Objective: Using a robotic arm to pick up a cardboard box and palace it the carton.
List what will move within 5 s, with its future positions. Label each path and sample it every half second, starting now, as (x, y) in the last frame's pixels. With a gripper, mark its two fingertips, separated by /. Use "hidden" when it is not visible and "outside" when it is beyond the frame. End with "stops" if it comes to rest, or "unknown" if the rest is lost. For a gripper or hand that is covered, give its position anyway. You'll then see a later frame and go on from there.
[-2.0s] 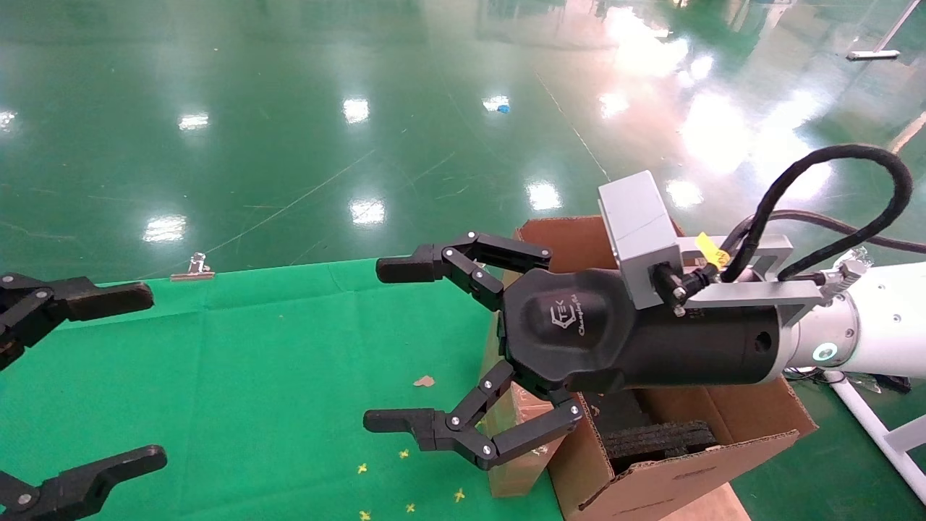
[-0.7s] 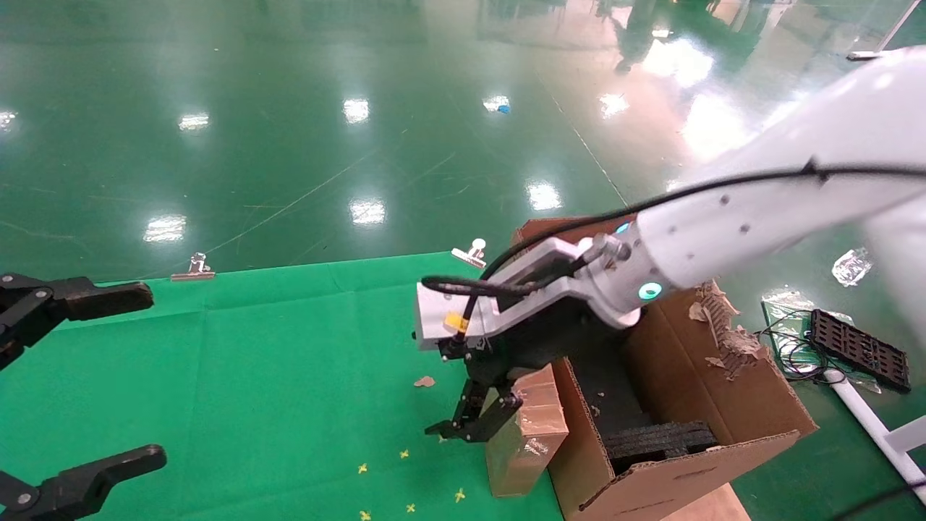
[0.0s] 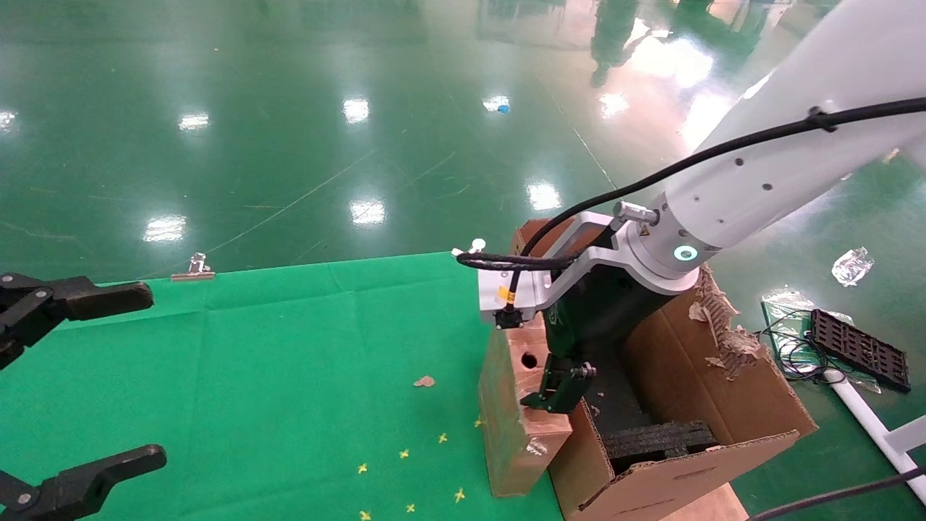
small brown cardboard box: (521, 397) (521, 397) (519, 397) (521, 396) (522, 394) (518, 342) (575, 197) (687, 237) (697, 323) (686, 346) (673, 358)
robot's right gripper: (508, 387)/(501, 321) (508, 357)/(533, 306) (489, 375)/(533, 347) (488, 390)/(530, 361) (494, 404)/(527, 378) (496, 346)/(511, 333) (569, 171)/(579, 167) (678, 233)/(688, 230) (696, 308)/(706, 305) (687, 338)/(696, 335) (662, 357)/(670, 354)

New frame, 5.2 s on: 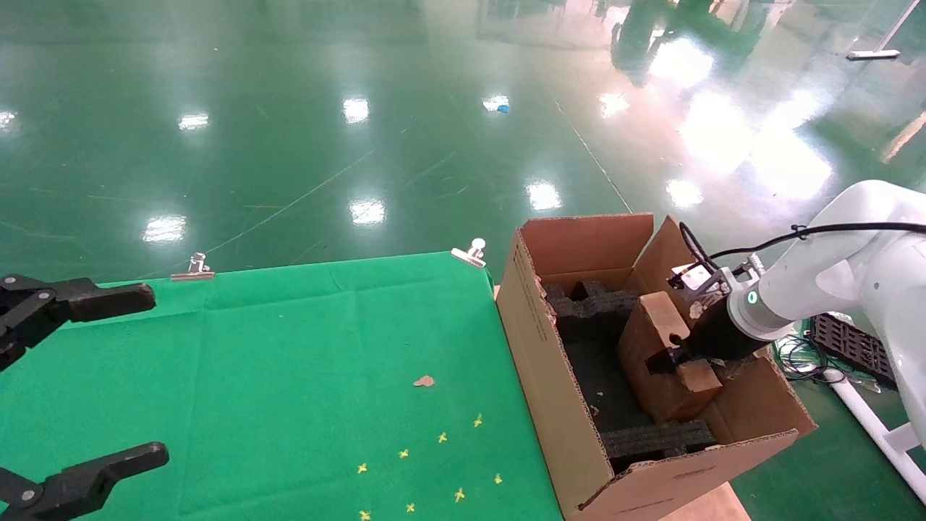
small brown cardboard box: (667, 360) (670, 355) (651, 386) (645, 394) stops
robot's right gripper: (660, 355)/(669, 352) (664, 347)/(675, 343) (655, 344)/(678, 337) (634, 271)/(672, 259) (615, 208)/(658, 196) (515, 243)/(548, 225) (432, 275)/(461, 243) (379, 311)/(402, 250) (355, 394)/(367, 276) (353, 422)/(362, 287) (354, 412)/(364, 283)

